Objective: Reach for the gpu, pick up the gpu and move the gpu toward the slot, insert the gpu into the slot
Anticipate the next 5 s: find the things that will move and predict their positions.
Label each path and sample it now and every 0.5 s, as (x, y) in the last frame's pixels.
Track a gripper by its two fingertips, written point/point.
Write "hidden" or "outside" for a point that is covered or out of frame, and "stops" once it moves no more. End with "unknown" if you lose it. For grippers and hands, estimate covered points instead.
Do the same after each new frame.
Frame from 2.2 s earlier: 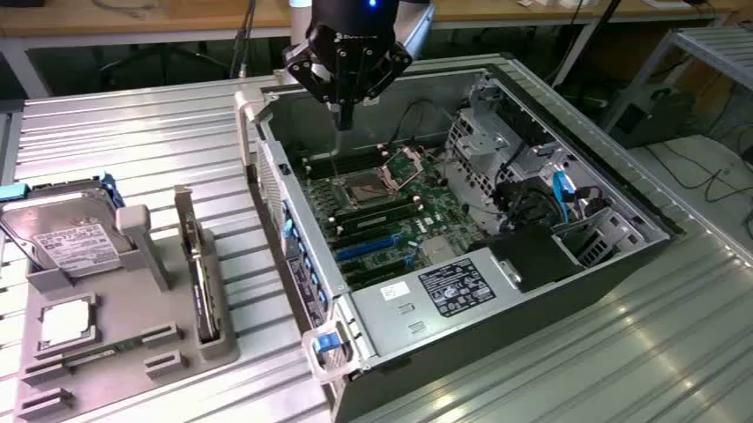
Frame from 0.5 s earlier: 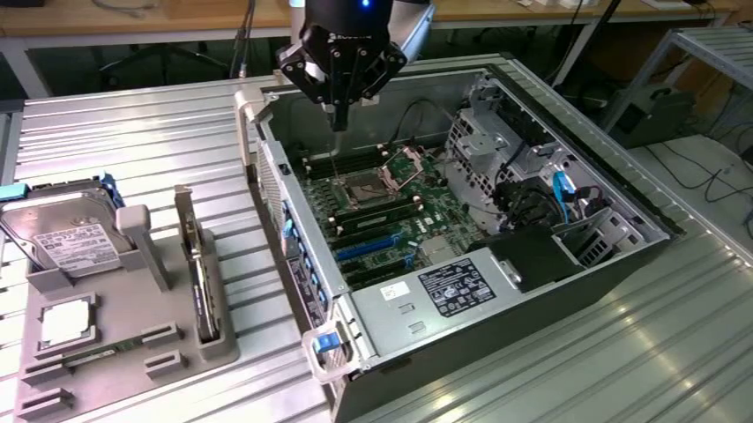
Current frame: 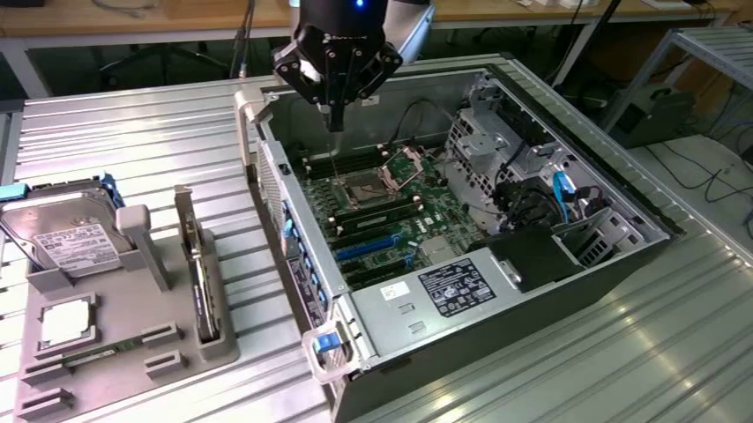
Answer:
gripper: (334, 126)/(333, 127) (330, 127)/(330, 127) (326, 128)/(326, 128) (322, 128)/(322, 128) (318, 129)/(317, 129) (313, 130)/(312, 130) (309, 131)/(309, 131) (305, 131)/(305, 131) (300, 132)/(300, 132) (295, 133)/(294, 133) (289, 134)/(288, 134)

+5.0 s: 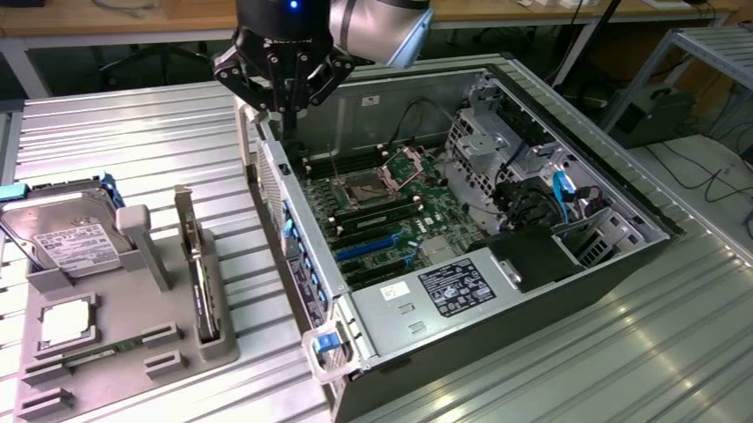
gripper: (289, 134)/(288, 134) (284, 135)/(283, 135) (276, 136)/(275, 136) (271, 137)/(270, 137) (265, 138)/(264, 138) (259, 139)/(258, 139) (254, 140)/(253, 140) (245, 141)/(244, 141) (240, 142)/(239, 142) (233, 143)/(232, 144) (226, 145)/(225, 145)

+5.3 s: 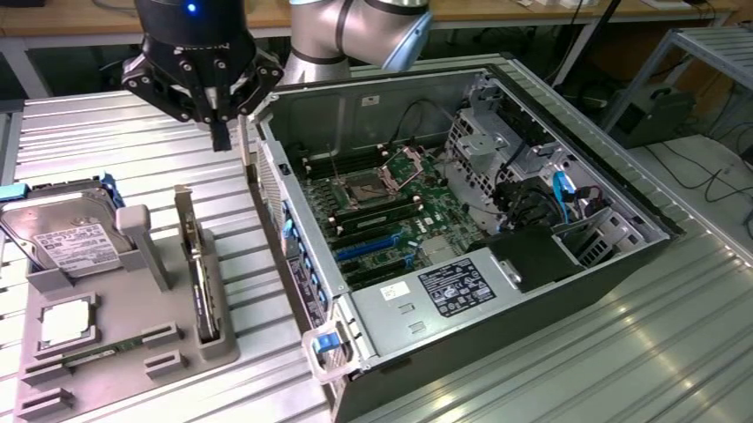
gripper: (222, 145)/(221, 145) (212, 147)/(212, 147) (205, 148)/(204, 148) (197, 150)/(196, 150) (188, 151)/(188, 151) (182, 152)/(181, 152) (174, 153)/(173, 154) (170, 154)/(169, 154) (170, 154)/(169, 154) (170, 154)/(169, 154) (178, 153)/(162, 155)

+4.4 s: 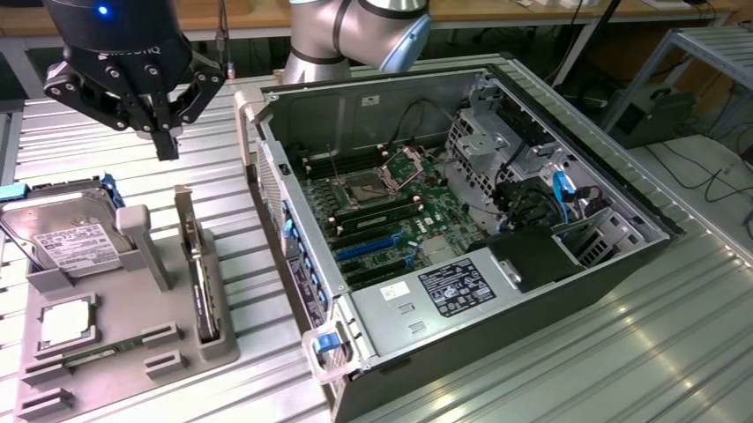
gripper: (170, 154)/(169, 154) (174, 154)/(166, 155) (187, 151)/(151, 156) (190, 151)/(147, 157) (191, 158)/(147, 165) (194, 171)/(149, 179) (195, 179)/(152, 186) (197, 186)/(154, 194) (199, 192)/(156, 200) (200, 196)/(157, 204) (201, 202)/(159, 210)

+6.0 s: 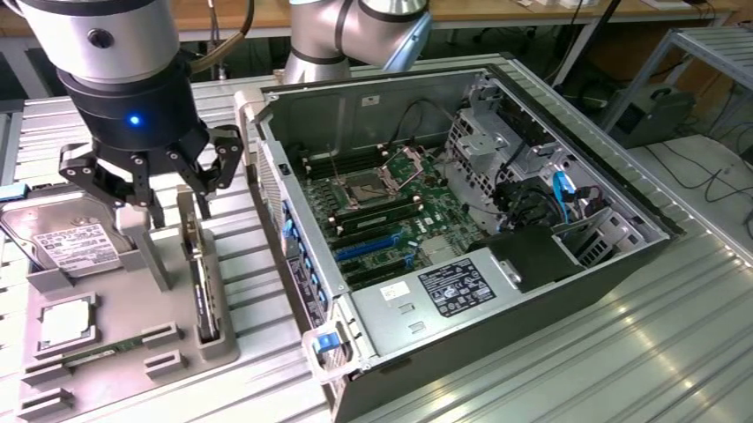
gripper: (204, 214)/(164, 222) (206, 218)/(165, 226) (206, 221)/(166, 229) (205, 223)/(165, 231) (202, 226)/(162, 235) (202, 230)/(162, 240) (203, 235)/(163, 245) (204, 240)/(165, 250) (205, 246)/(166, 256) (206, 250)/(168, 260) (206, 251)/(168, 263)

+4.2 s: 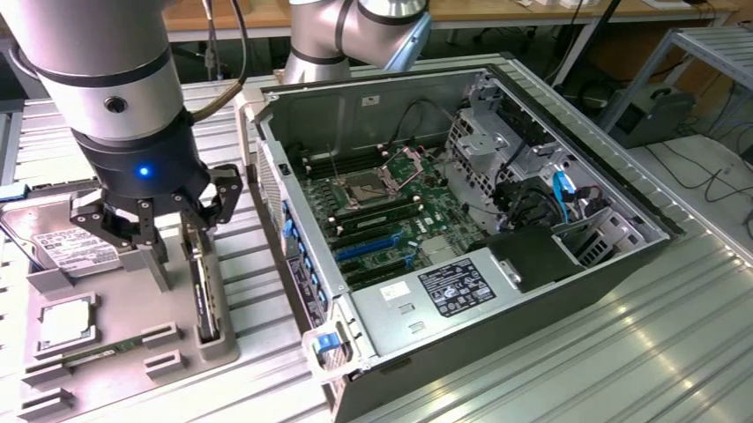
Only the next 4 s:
gripper: (206, 247)/(167, 257) (206, 250)/(168, 262) (207, 252)/(169, 263) (208, 255)/(170, 267) (209, 258)/(172, 270) (210, 262)/(173, 273) (210, 266)/(174, 277) (215, 268)/(179, 279) (216, 270)/(181, 281)

